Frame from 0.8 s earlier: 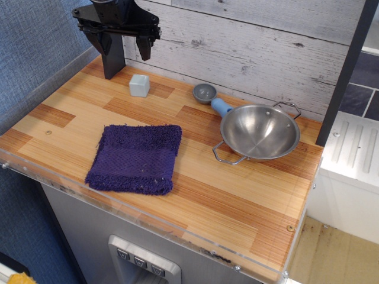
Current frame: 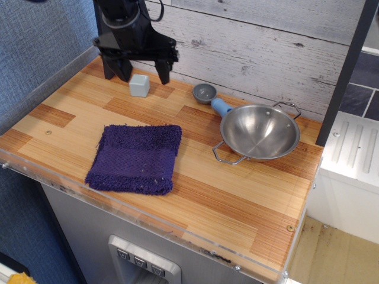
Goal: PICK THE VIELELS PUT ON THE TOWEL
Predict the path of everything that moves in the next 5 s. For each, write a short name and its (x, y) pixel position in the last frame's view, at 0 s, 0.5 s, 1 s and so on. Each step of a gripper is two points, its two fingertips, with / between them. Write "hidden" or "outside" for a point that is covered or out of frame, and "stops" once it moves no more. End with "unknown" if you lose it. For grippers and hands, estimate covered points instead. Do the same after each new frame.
steel two-handled pan: (259, 133) (259, 133) (259, 133) (259, 133) (256, 133) (250, 130) (238, 114) (226, 98) (176, 95) (131, 108) (123, 122)
purple towel: (136, 159) (136, 159) (136, 159) (136, 159) (133, 160) (130, 162) stops
black robot gripper: (126, 81)/(165, 83) (159, 105)/(198, 102) (186, 121)/(223, 117) (203, 144)/(239, 140) (211, 148)/(232, 146) (215, 143)/(222, 143) (204, 125)/(210, 124) (192, 107)/(198, 106) (142, 100)/(147, 99) (97, 112)/(103, 110) (89, 128)/(96, 126)

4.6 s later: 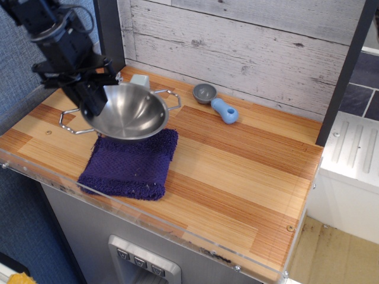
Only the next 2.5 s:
steel two-handled pan: (124, 112) (123, 125) (121, 138) (119, 149) stops
black robot gripper: (90, 117)/(97, 115) (89, 131)/(96, 129) (87, 146)/(95, 144) (83, 160)/(95, 158) (70, 167)/(106, 159) (60, 142)/(98, 134)

